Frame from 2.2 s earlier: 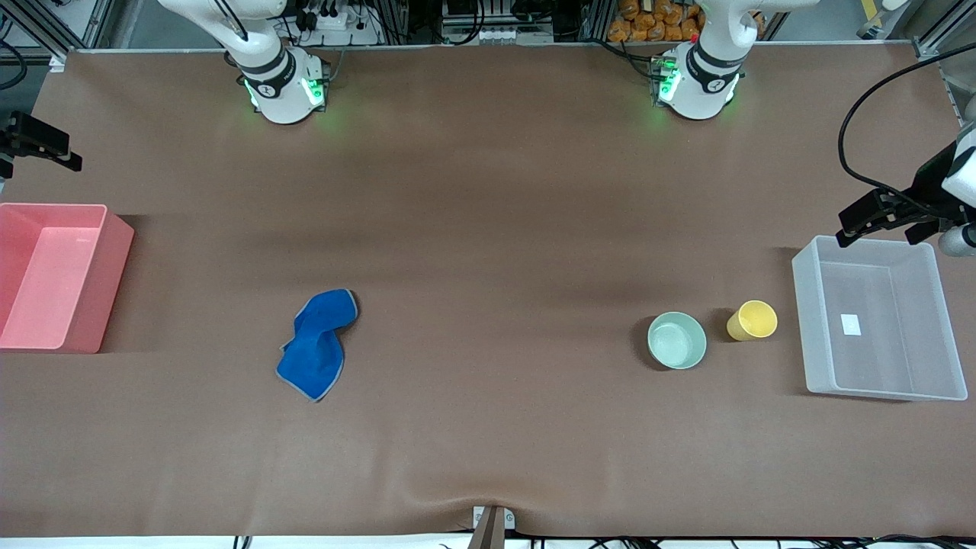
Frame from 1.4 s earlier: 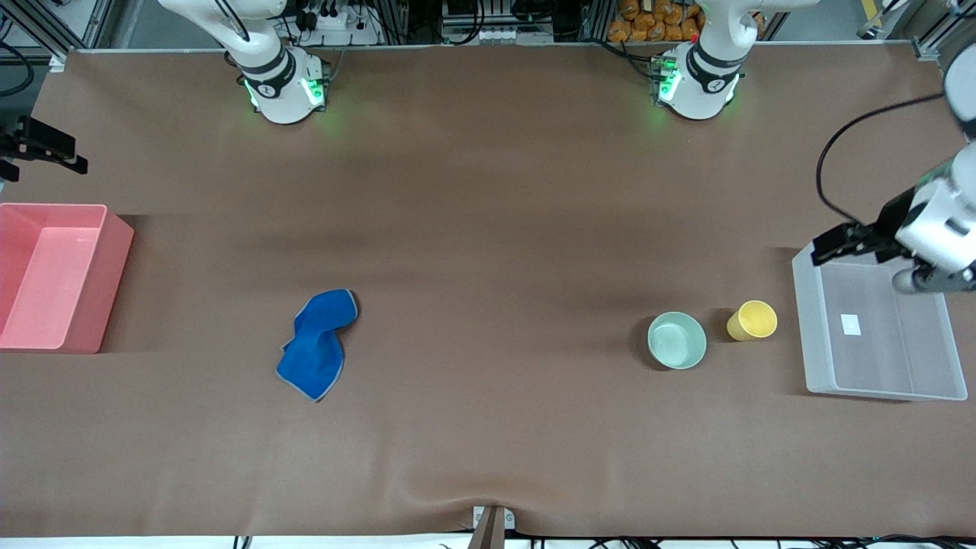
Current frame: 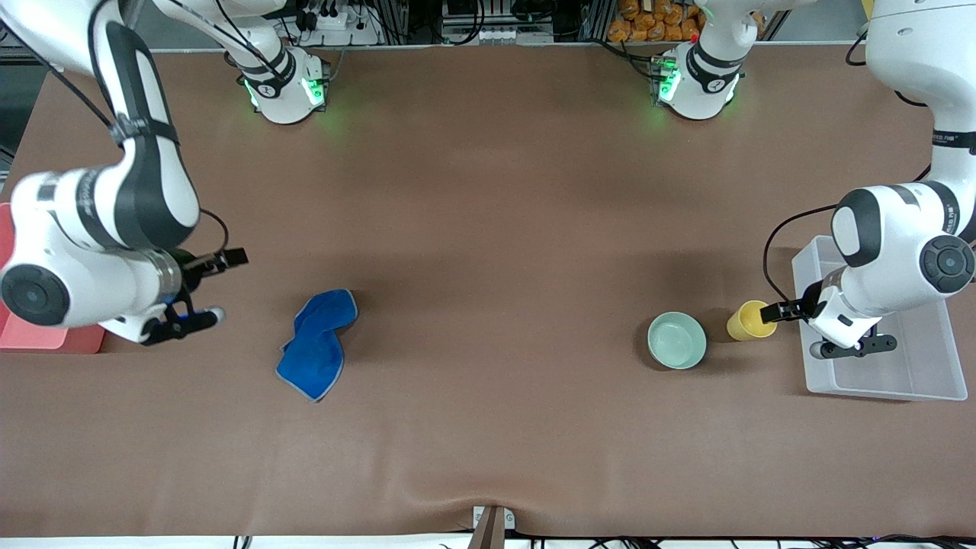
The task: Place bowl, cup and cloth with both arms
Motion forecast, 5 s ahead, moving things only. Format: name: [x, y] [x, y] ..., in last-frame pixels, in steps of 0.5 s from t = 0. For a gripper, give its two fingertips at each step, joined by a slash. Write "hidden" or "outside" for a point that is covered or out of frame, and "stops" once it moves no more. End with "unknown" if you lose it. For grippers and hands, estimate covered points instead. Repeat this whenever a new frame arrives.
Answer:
blue cloth: [317, 345] [317, 345] [317, 345] [317, 345] [317, 345] [317, 345] [317, 345] [317, 344] [316, 343] [308, 343] [288, 342]
yellow cup: [752, 320] [752, 320] [753, 322] [764, 327] [809, 320] [864, 305] [875, 317] [865, 335] [858, 346] stops
robot's left gripper: [765, 319]/[804, 314] [758, 319]/[789, 315] [759, 322]/[773, 320] [774, 330]/[775, 330] [826, 319]/[827, 319] [887, 306]/[888, 306] [891, 318]/[893, 318] [881, 338]/[883, 338] [868, 348]/[870, 348] [858, 350]/[875, 350] [873, 350]/[915, 352]
robot's right gripper: [197, 271]/[242, 256] [226, 303]/[267, 291] [228, 320]/[269, 315] [248, 333]/[286, 343] [265, 344]/[296, 362] [283, 338]/[312, 357] [295, 336]/[324, 353] [309, 338]/[335, 351] [322, 345]/[324, 346] [315, 343]/[316, 343] [293, 341]/[293, 341]

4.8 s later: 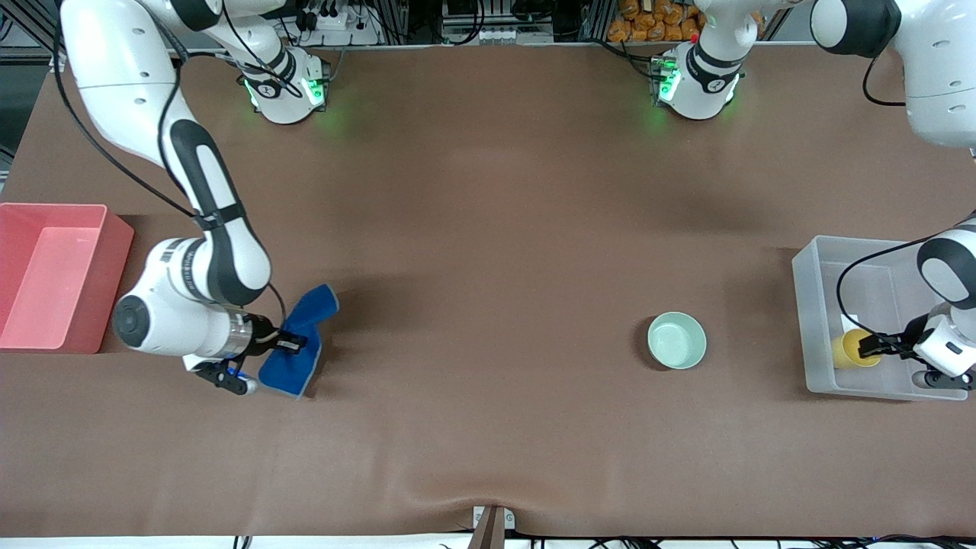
blue cloth: [297, 342] [272, 344] [205, 344] [112, 316] [47, 285] [15, 278] [3, 284] [4, 300] [10, 309] [44, 301] [44, 300]
pale green bowl: [676, 340] [676, 340] [676, 340] [676, 340] [676, 340] [676, 340] [680, 344] [713, 346] [771, 339] [868, 295] [885, 285]
robot's left gripper: [863, 354]/[899, 354] [885, 342]/[936, 345] [838, 334]/[886, 330] [765, 335]/[807, 328] [717, 348]/[756, 338] [694, 346]/[731, 336] [698, 340]/[710, 336] [714, 350]/[715, 350] [791, 335]/[792, 335] [893, 295]/[894, 294] [911, 288]/[912, 288]
robot's right gripper: [303, 341]/[304, 341] [285, 340]/[286, 341] [211, 341]/[212, 341] [115, 317]/[116, 317] [54, 280]/[56, 280] [17, 276]/[18, 277] outside outside [1, 304]/[3, 303] outside/[19, 292] [0, 284]/[50, 274]

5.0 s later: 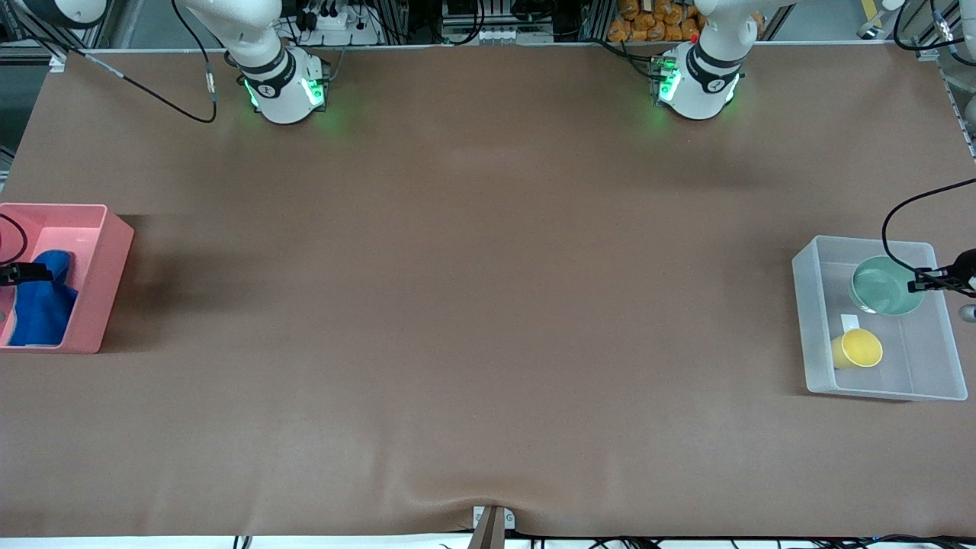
pale green bowl: [886, 285] [873, 286] [859, 294] stops
robot's left gripper: [911, 288]/[912, 288] [897, 288]/[898, 288] [879, 298]/[883, 298] [868, 310]/[903, 314] [888, 315]/[939, 323] [855, 317]/[907, 320] [865, 290]/[918, 289] [851, 242]/[908, 243] [872, 242]/[931, 242] stops
robot's right gripper: outside/[49, 275] [50, 239]/[96, 240] [117, 214]/[158, 216] [149, 207]/[194, 208] [102, 195]/[152, 199] [44, 195]/[102, 200] [13, 195]/[77, 198] [26, 202]/[88, 206] [27, 200]/[88, 206] [26, 192]/[87, 198] [28, 186]/[88, 192]

